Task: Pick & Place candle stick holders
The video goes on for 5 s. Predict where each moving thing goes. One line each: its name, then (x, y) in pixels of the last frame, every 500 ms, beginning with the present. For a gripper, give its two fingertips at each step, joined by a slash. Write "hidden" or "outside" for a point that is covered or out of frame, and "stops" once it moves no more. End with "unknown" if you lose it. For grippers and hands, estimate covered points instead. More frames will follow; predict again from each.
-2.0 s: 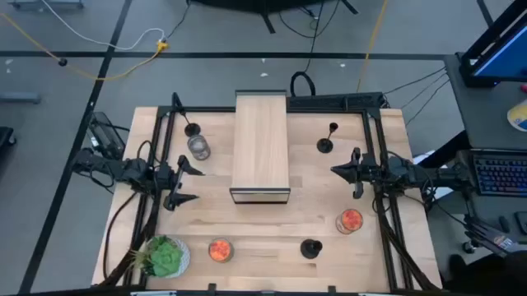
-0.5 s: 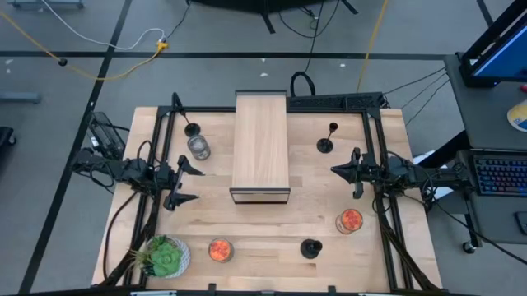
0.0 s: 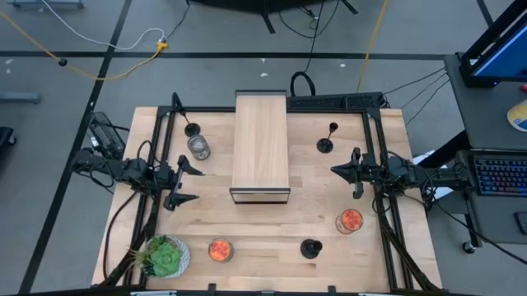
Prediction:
robot's left gripper: (205, 176)/(198, 198) (205, 176)/(198, 198) (205, 176)/(198, 198) (202, 172)/(196, 194) (199, 155)/(195, 173) (206, 148)/(209, 165) (230, 131)/(234, 147) (216, 115)/(231, 121) (183, 101)/(203, 101) (181, 103)/(201, 104) (182, 105)/(201, 108)

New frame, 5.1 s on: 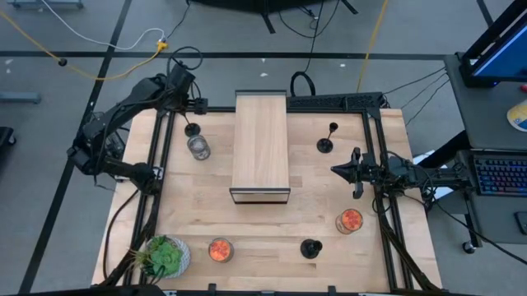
black candlestick holder: (189, 123) (189, 123) (189, 123) (189, 123) (189, 123) (189, 123) (189, 123) (190, 120) (191, 110) (197, 92) (217, 91)
robot's left gripper: (182, 105)/(201, 108) (180, 105)/(200, 106) (181, 106)/(200, 106) (180, 107)/(200, 108) (183, 109)/(202, 112) (184, 111)/(202, 115) (184, 110)/(192, 112) (186, 109)/(187, 109) (184, 103)/(184, 103) (183, 86)/(183, 86) (197, 86)/(197, 86)

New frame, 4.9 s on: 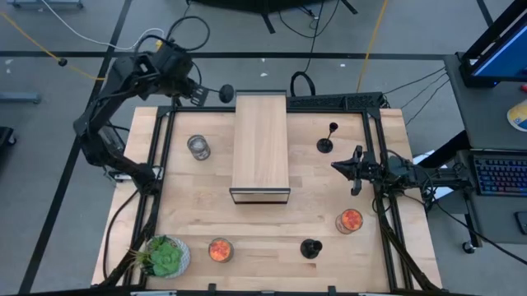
black candlestick holder: (213, 90) (232, 95) (239, 97) (238, 95) (239, 93) (241, 94) (241, 95) (240, 98) (238, 105) (228, 114) (215, 123)
robot's left gripper: (194, 86)/(194, 86) (214, 88)/(214, 88) (224, 89)/(224, 89) (224, 88)/(224, 88) (223, 86)/(223, 86) (228, 89)/(228, 89) (227, 88)/(227, 88) (227, 87)/(227, 88) (230, 85)/(231, 86) (229, 85)/(233, 88) (225, 91)/(227, 92)

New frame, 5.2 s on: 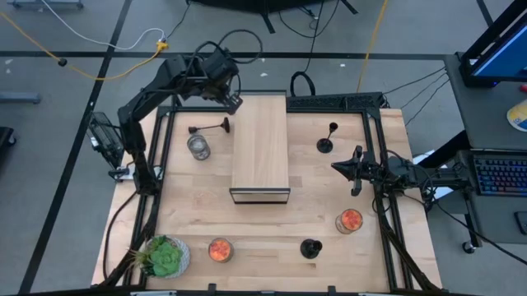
robot's left gripper: (223, 89)/(224, 89) (208, 75)/(209, 75) (196, 80)/(198, 80) (194, 103)/(200, 104) (202, 106)/(210, 112) (193, 110)/(202, 114) (191, 113)/(200, 116) (189, 113)/(198, 117) (189, 113)/(197, 119) (189, 114)/(197, 119) (191, 114)/(201, 117)

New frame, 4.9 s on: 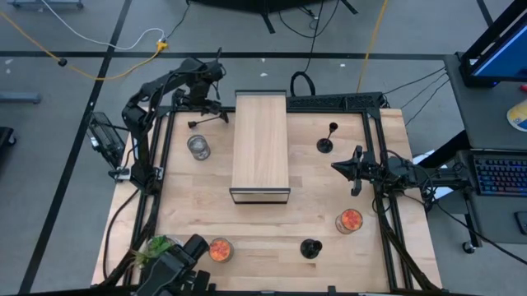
robot's left gripper: (191, 114)/(201, 117) (190, 117)/(200, 120) (197, 124)/(207, 126) (203, 128)/(214, 128) (209, 127)/(218, 125) (213, 119)/(222, 114) (209, 119)/(217, 113) (204, 125)/(211, 119) (208, 126)/(214, 120) (204, 126)/(209, 119) (202, 132)/(207, 126)

